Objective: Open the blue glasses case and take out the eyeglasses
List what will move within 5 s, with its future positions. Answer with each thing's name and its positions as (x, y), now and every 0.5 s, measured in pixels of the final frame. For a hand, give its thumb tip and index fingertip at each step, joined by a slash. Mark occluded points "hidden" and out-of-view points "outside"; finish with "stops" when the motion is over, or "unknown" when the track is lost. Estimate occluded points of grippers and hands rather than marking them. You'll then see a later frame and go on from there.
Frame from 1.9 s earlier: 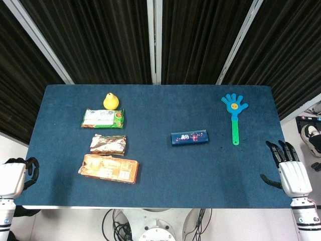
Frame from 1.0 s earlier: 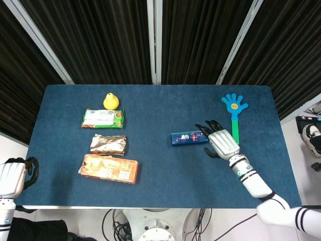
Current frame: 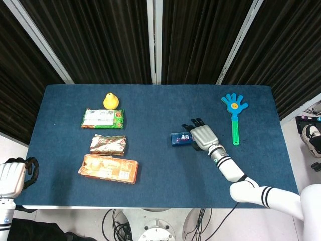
blue glasses case: (189, 138) (189, 138) (192, 144) (193, 146) (192, 143) (192, 140) (193, 136) (194, 136) (194, 136) (189, 144) (178, 152)
thin-framed eyeglasses: hidden hidden (192, 146) (192, 148) (192, 148) (190, 146) (188, 140) (188, 138) (188, 138) (183, 142) (175, 145)
right robot hand: (193, 143)/(182, 126) (192, 143)/(183, 128) (196, 146)/(187, 137) (193, 142)/(185, 137) (198, 146)/(186, 127) (188, 145)/(175, 123) (174, 133)/(163, 110) (191, 136)/(181, 118) (200, 152)/(188, 137) (186, 160)/(172, 146) (164, 154)/(151, 141)

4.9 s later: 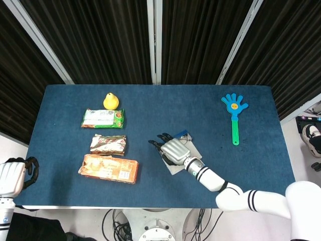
blue glasses case: (179, 152) (177, 153) (177, 154) (177, 153) (178, 148) (181, 142) stops
thin-framed eyeglasses: (175, 145) (174, 145) (174, 145) (174, 145) (176, 140) (179, 136) (180, 135) (179, 138) (180, 150) stops
right robot hand: (162, 156)/(149, 142) (168, 149)/(158, 138) (172, 143)/(166, 135) (172, 142)/(167, 137) (174, 137)/(170, 132) (178, 132)/(174, 126) (180, 130)/(176, 124) (180, 128)/(177, 123) (180, 134)/(176, 127) (181, 150)/(173, 137) (184, 153)/(180, 146)

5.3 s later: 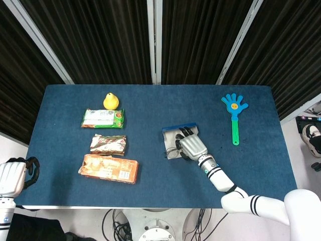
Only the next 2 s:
thin-framed eyeglasses: (180, 151) (179, 158) (171, 171) (167, 171) (167, 171)
right robot hand: (181, 152)/(179, 149) (179, 157)/(178, 155) (176, 167)/(167, 158) (212, 165)/(203, 142) (252, 164)/(252, 136)

